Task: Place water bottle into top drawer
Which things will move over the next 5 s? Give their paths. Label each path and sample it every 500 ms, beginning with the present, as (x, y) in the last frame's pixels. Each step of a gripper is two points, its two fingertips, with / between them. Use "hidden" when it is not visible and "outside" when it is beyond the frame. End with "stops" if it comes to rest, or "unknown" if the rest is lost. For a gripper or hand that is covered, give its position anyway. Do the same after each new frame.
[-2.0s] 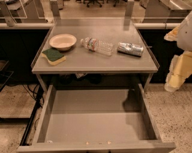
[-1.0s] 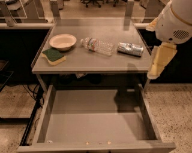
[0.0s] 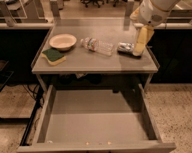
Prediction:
robot gripper: (137, 54)/(131, 17) (131, 46)/(131, 8) (129, 46)/(132, 8) (113, 55)/(119, 15) (104, 57)/(111, 19) (99, 55)/(106, 19) (97, 53)/(104, 22) (97, 55)/(105, 27) (96, 55)/(105, 31) (96, 55)/(104, 34) (96, 54)/(103, 36)

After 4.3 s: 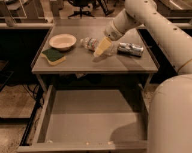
clear plastic water bottle: (98, 46) (98, 46) (98, 46) (98, 46) (97, 46) (97, 46) (97, 45) (100, 43) (105, 41) (111, 48) (118, 55)
robot gripper: (96, 56)/(104, 33) (96, 54)/(103, 35) (96, 53)/(102, 38) (96, 52)/(101, 40) (97, 50)/(101, 41) (97, 49)/(101, 40) (96, 49)/(100, 40) (100, 47)/(104, 36) (106, 46)/(109, 33) (112, 54)/(115, 40) (118, 61)/(121, 47)

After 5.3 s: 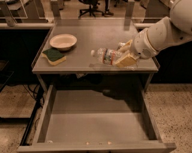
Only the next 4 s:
clear plastic water bottle: (116, 59) (106, 82) (100, 94) (97, 101) (97, 103) (97, 107) (98, 108) stops
robot gripper: (116, 65)/(119, 51) (106, 89)/(109, 74) (101, 101)/(103, 87) (98, 107)/(100, 94) (97, 109)/(100, 97) (97, 113)/(100, 101) stops

